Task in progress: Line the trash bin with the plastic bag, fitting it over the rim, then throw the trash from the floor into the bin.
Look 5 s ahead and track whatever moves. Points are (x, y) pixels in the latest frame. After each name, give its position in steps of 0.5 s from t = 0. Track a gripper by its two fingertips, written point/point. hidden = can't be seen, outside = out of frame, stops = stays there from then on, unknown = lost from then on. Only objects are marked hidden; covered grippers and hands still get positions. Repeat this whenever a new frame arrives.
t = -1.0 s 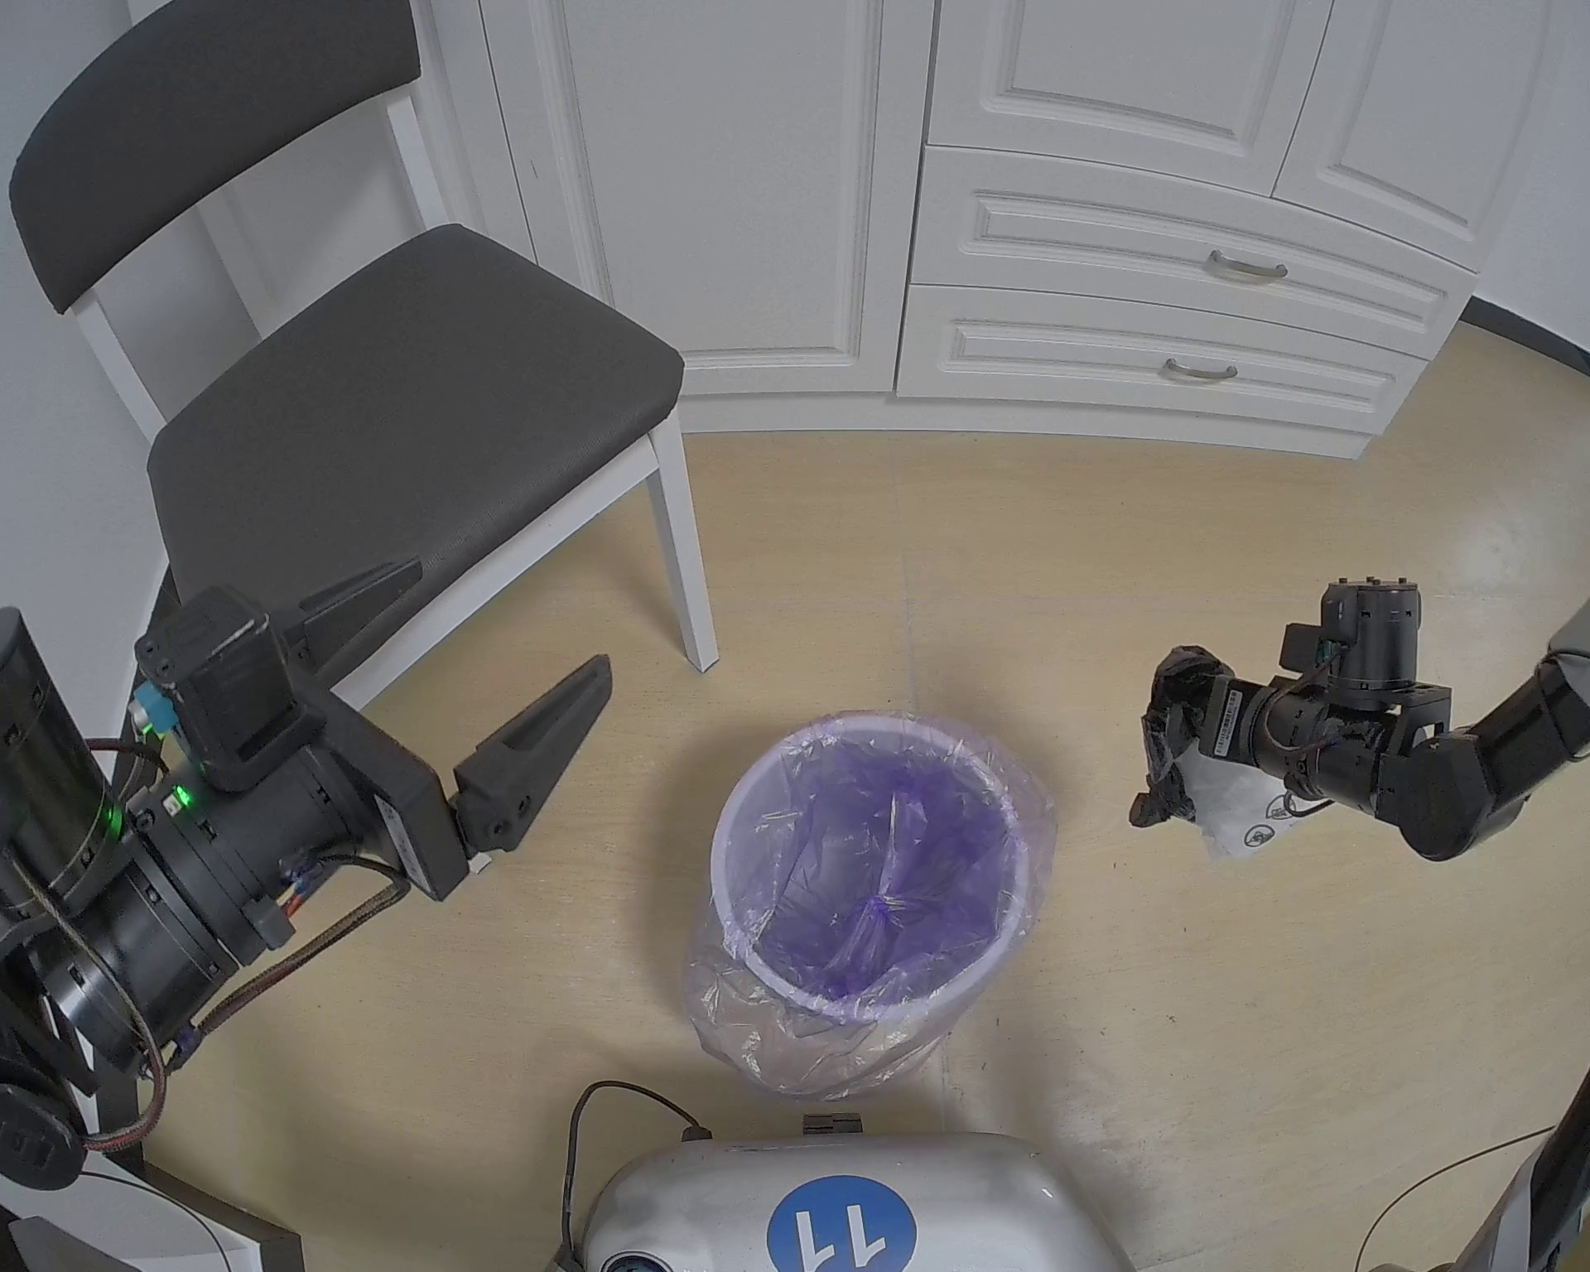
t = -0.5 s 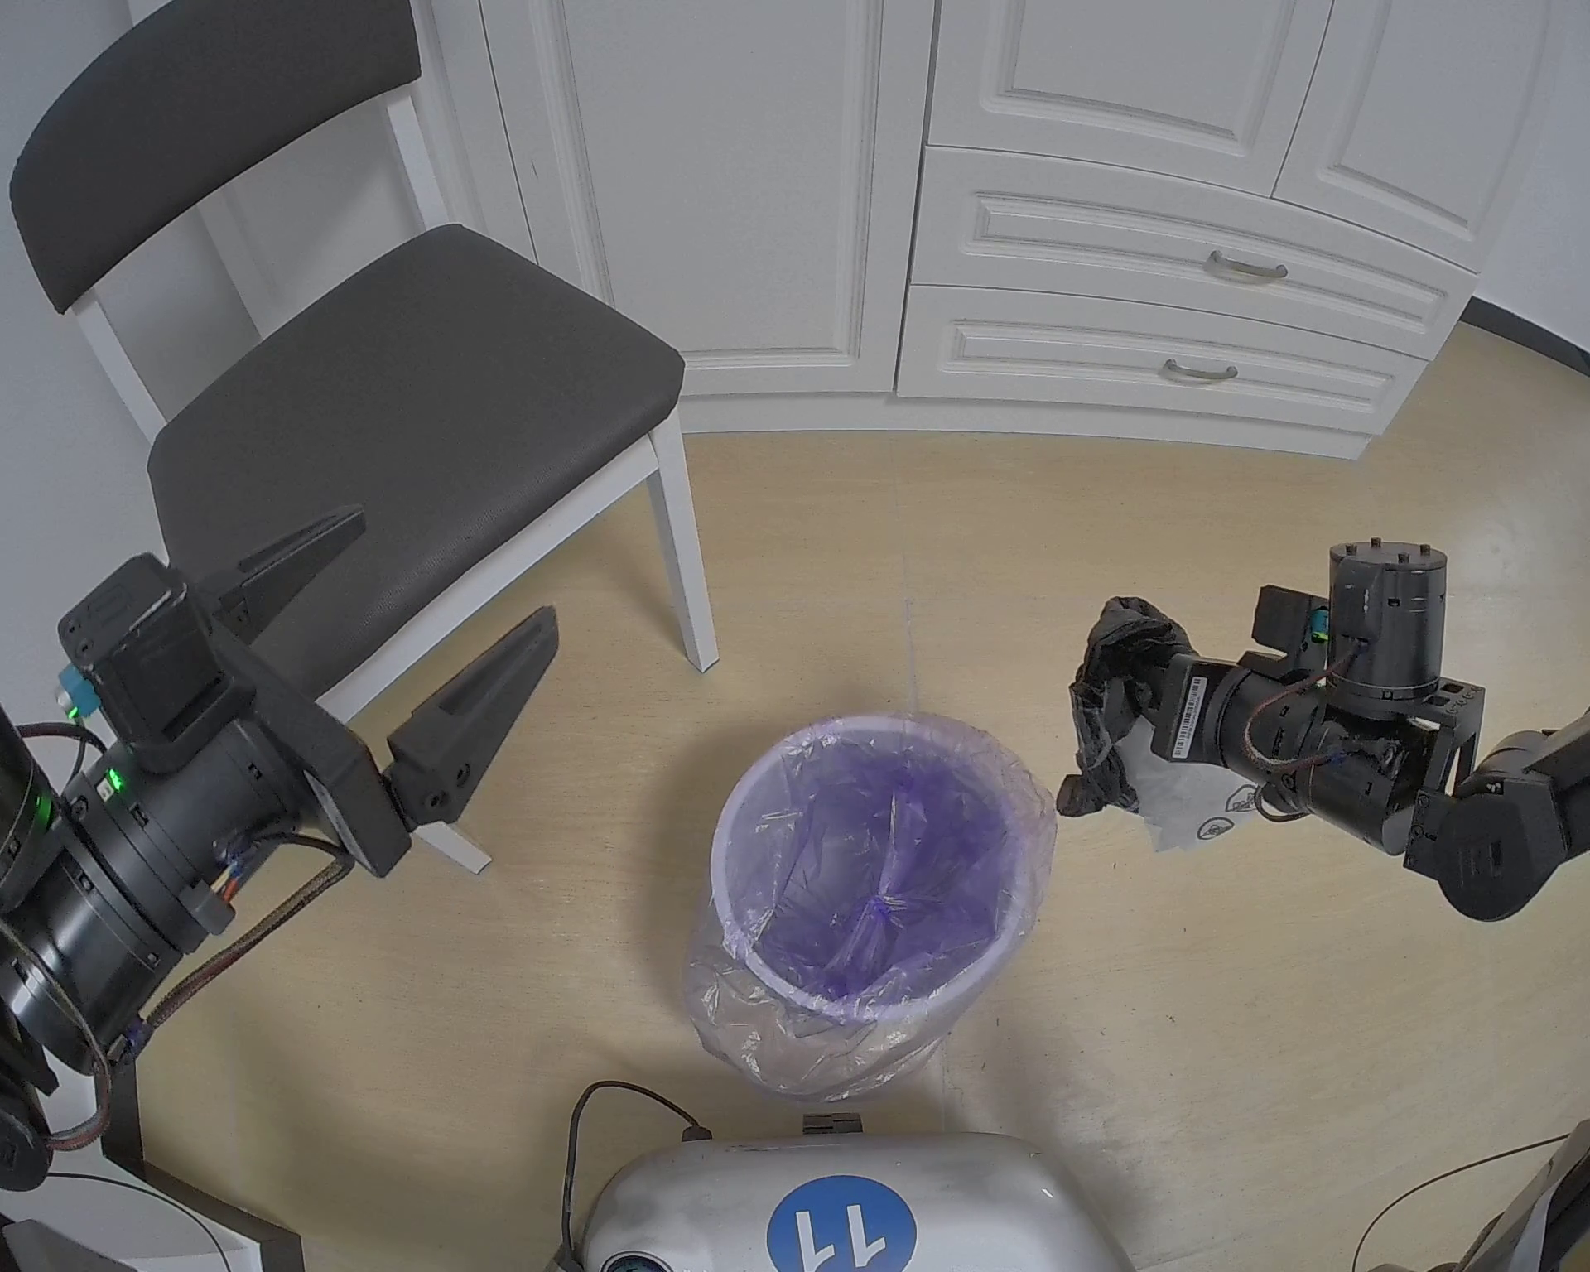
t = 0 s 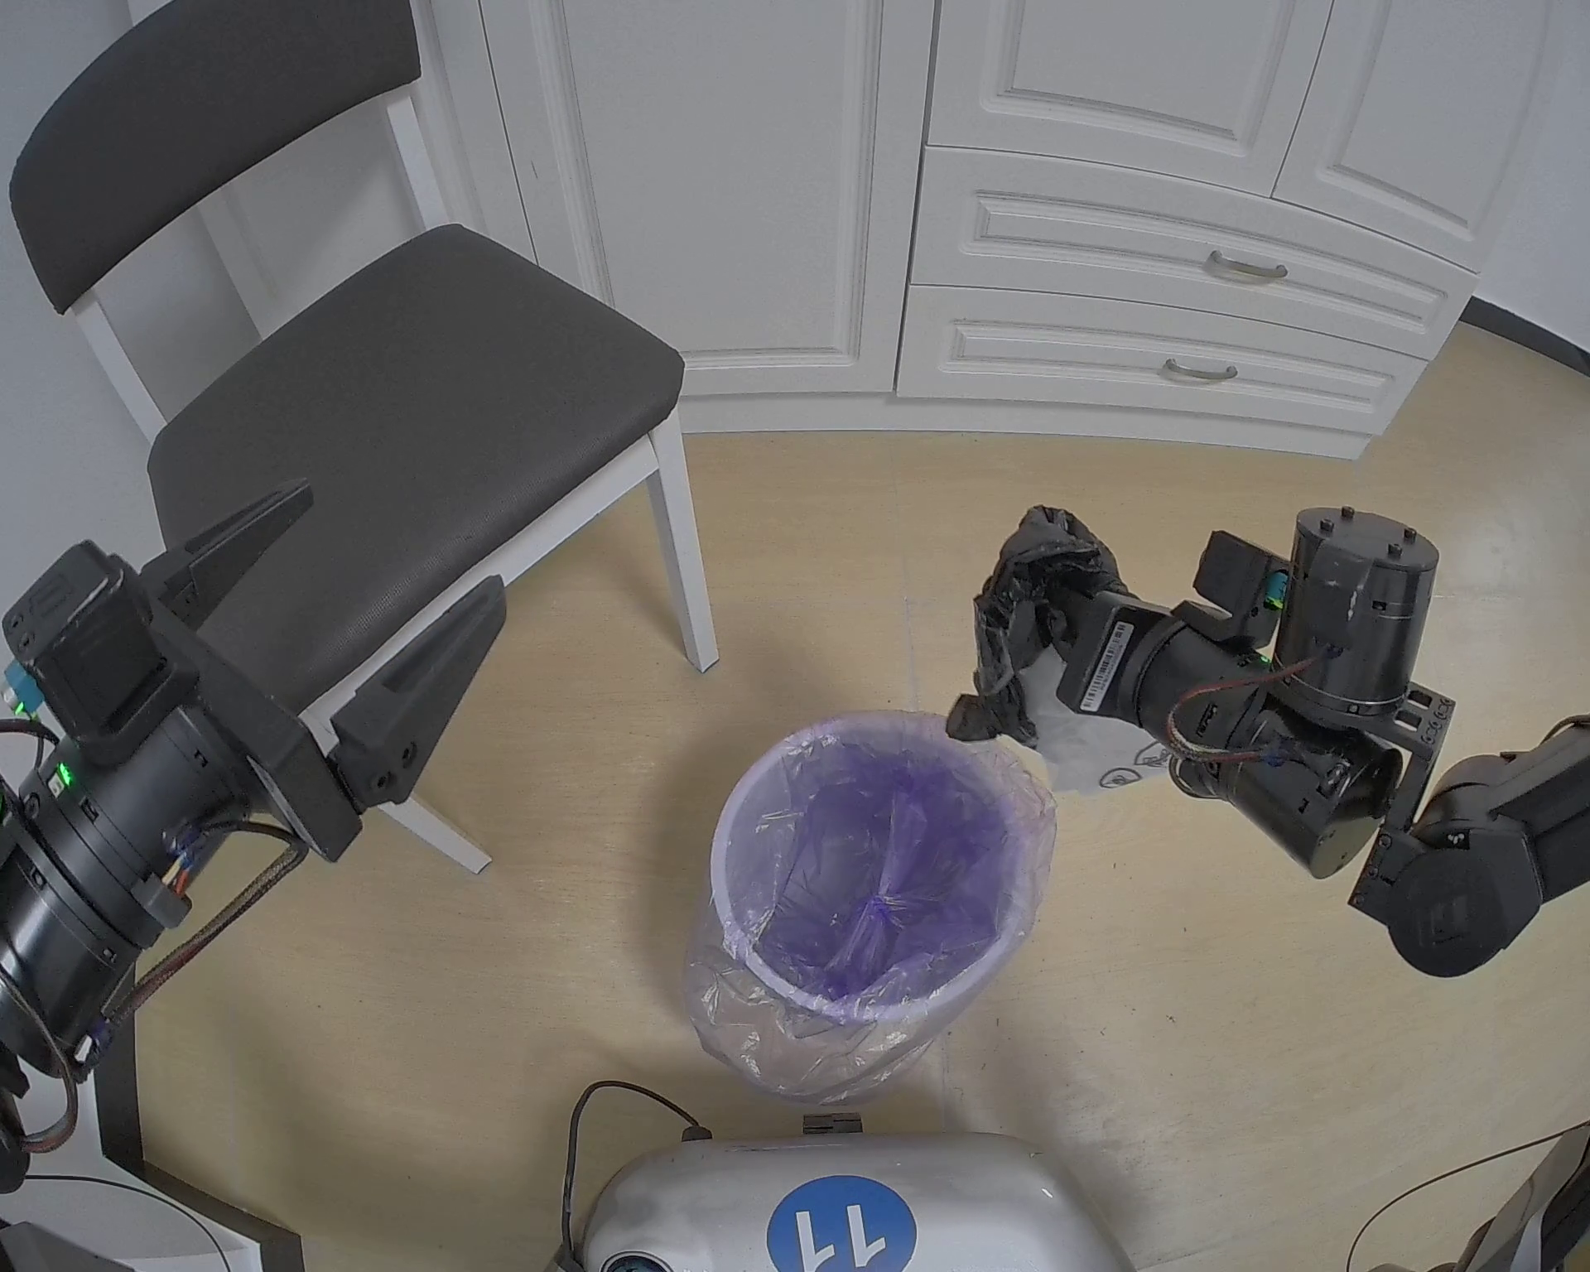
crumpled black and white plastic wrapper: (1056, 661) (974, 676) (934, 718) (870, 758) (860, 832) (845, 872) (832, 847) (835, 864) (838, 877) stops
robot's left gripper: (313, 504)/(497, 600) (292, 488)/(476, 587) (274, 481)/(457, 581) (275, 481)/(458, 581) (289, 493)/(472, 594) (298, 506)/(481, 610) (307, 502)/(491, 605) (324, 512)/(509, 616) (324, 514)/(508, 618) (285, 521)/(460, 605) (74, 459)/(216, 493)
robot's right gripper: (1061, 596)/(1071, 598) (993, 610)/(1002, 615) (951, 653)/(958, 661) (888, 696)/(893, 702) (878, 782)/(883, 786) (860, 831)/(866, 834) (844, 811)/(850, 813) (846, 828)/(862, 833) (817, 811)/(903, 832) (970, 745)/(1082, 725) (1353, 607)/(1449, 609)

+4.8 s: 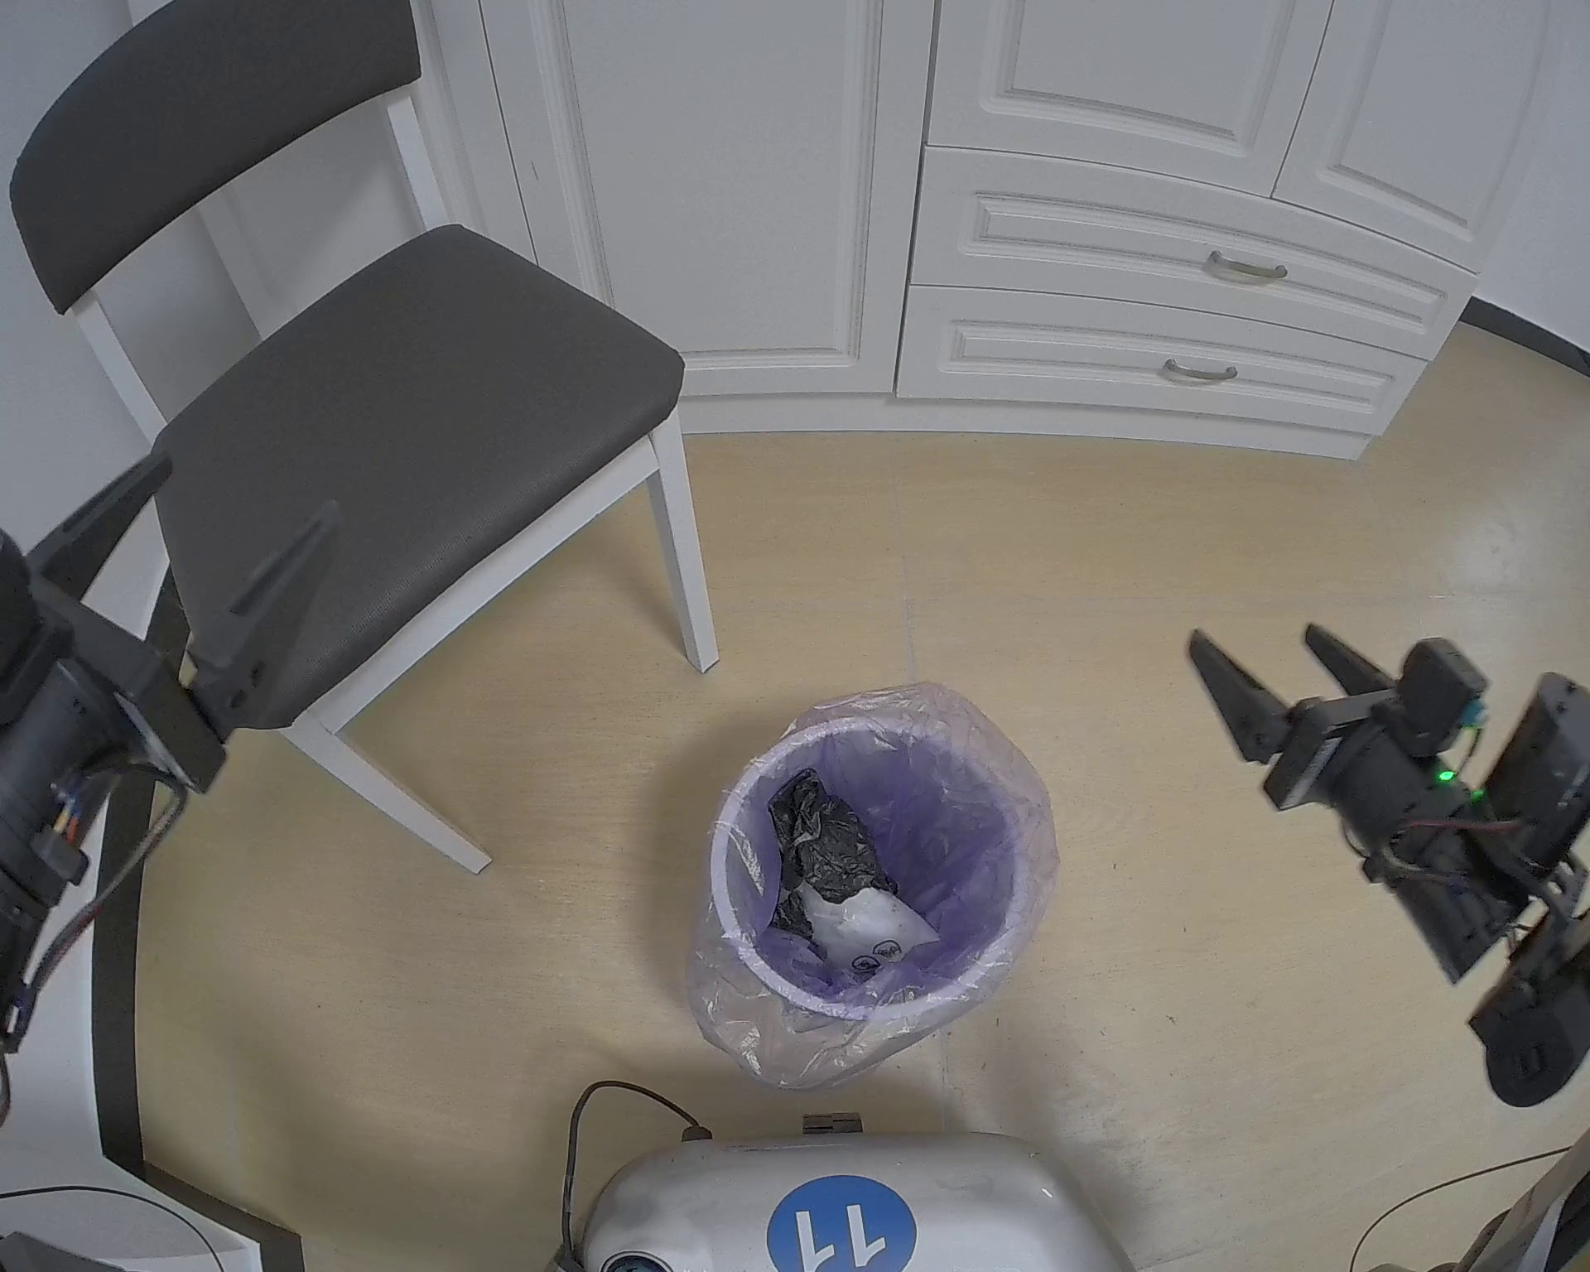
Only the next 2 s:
robot's left gripper: (170, 471)/(332, 525) outside/(63, 513) outside (19, 1034)/(130, 1079) (51, 1062)/(162, 1110)
robot's right gripper: (1200, 641)/(1309, 633) (1533, 641)/outside outside (1541, 1018)/outside (1486, 1077)/(1576, 1007)

